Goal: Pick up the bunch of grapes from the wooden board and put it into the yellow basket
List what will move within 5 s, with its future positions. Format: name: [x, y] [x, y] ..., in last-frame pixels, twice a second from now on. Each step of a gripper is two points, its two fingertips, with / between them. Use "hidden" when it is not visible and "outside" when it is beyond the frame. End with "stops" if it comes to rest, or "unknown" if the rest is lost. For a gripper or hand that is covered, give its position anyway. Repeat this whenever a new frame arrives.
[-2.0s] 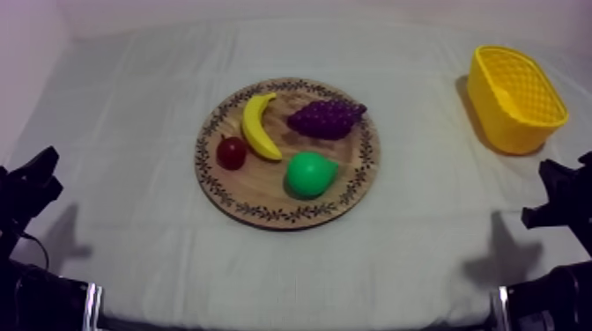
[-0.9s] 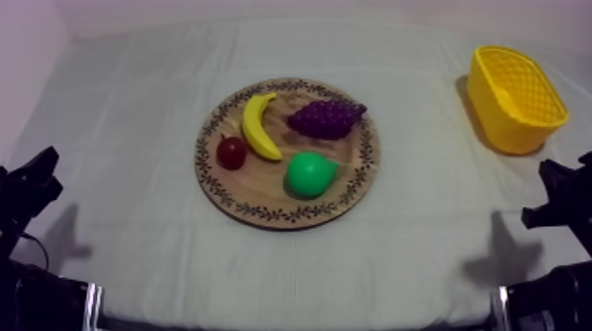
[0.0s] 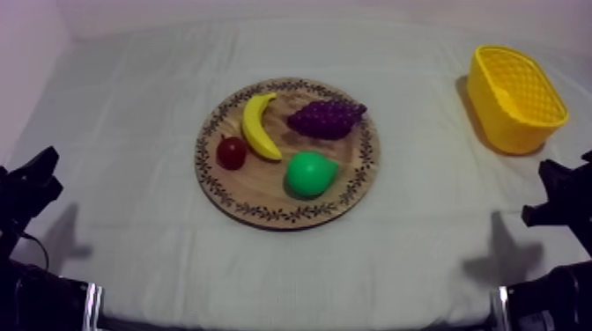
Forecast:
robot's right gripper: [549, 173]/[550, 172] [550, 172]/[550, 172] [547, 167]/[547, 167] [556, 121]/[557, 121] [536, 63]/[536, 62] [486, 38]/[487, 37] [431, 29]/[432, 28] [380, 31]/[381, 30] [350, 52]/[351, 51] [340, 74]/[343, 68] [333, 95]/[347, 51]

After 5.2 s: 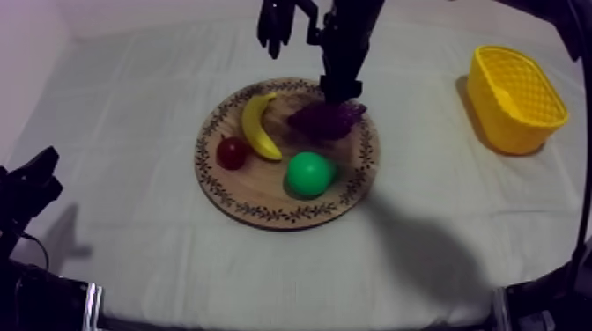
purple grape bunch: [327, 119] [327, 119] [327, 119] [355, 85] [383, 51] [412, 17] [464, 31] [516, 46] [530, 67] [522, 90] [514, 108]
robot's right gripper: [333, 100]/[347, 52] [333, 120]/[344, 72] [330, 141]/[339, 98] [328, 135]/[335, 104] [341, 89]/[355, 59] [394, 31]/[421, 9] [471, 15]/[503, 4] [516, 37]/[549, 35] [514, 74]/[547, 75] [505, 91]/[540, 89] [503, 85]/[546, 82]

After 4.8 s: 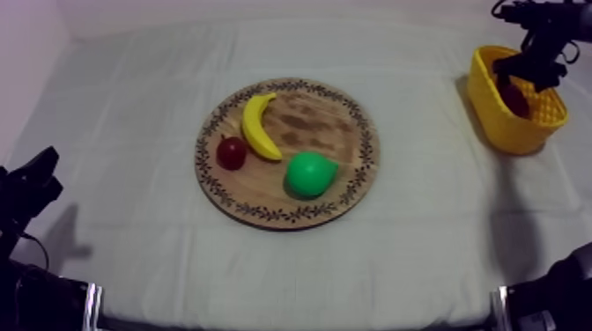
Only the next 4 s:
purple grape bunch: [513, 102] [516, 117] stops
robot's right gripper: [499, 91]/[541, 89] [511, 74]/[554, 72] [532, 74]/[568, 73] [546, 96]/[580, 96] [544, 137]/[577, 135] [536, 174]/[562, 169] [550, 170]/[551, 170] stops

